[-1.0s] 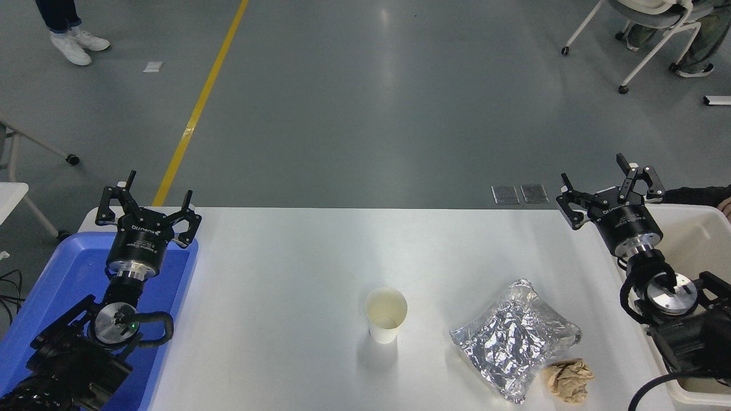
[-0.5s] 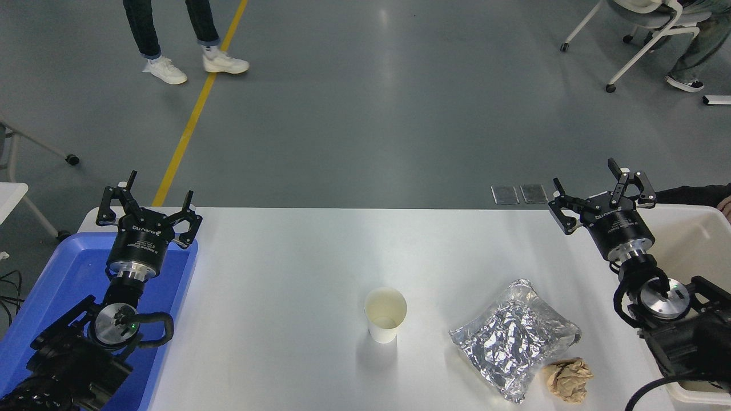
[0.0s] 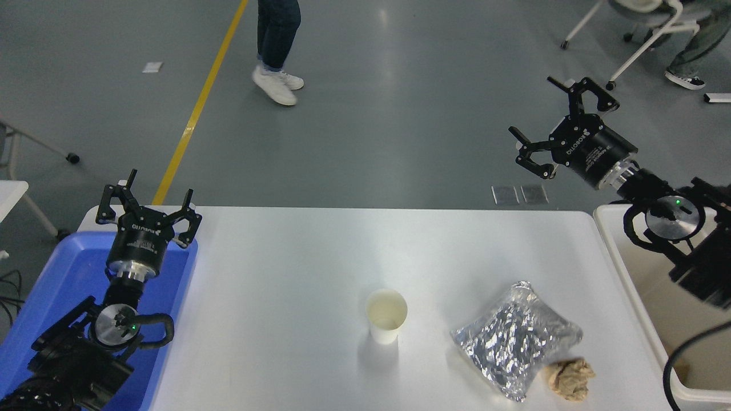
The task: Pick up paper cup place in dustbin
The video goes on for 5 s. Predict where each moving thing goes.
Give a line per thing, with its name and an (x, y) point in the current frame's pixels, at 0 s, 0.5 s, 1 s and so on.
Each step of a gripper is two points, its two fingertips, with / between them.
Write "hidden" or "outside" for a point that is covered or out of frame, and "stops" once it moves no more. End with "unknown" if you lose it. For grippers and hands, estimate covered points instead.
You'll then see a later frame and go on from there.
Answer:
white paper cup: (386, 315) (386, 315) (386, 315) (386, 315) (386, 315) (386, 315) (386, 315) (387, 315) (394, 304) (415, 245) (463, 144)
robot's right gripper: (532, 74)/(502, 125) (463, 161)/(500, 188) (518, 227)/(578, 226) (490, 211)/(558, 215) (427, 249)/(489, 250) (379, 275)/(427, 280) (390, 302)/(431, 307) (411, 320)/(411, 320) (409, 317)/(409, 317) (443, 241)/(443, 241) (489, 143)/(489, 143)

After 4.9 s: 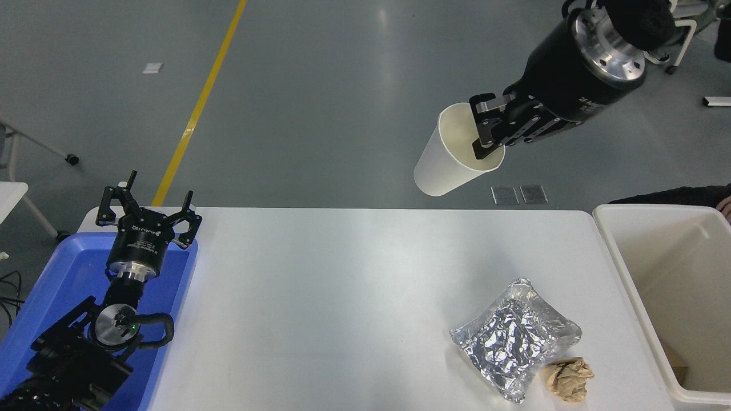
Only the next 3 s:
white paper cup: (457, 148) (507, 137) (636, 184) (722, 261) (698, 275) hidden hidden
robot's right gripper: (485, 151)/(485, 151) (530, 137)/(530, 137) (679, 184)/(679, 184) outside (727, 279)/(727, 279) (685, 282)/outside (677, 247)/(730, 264)

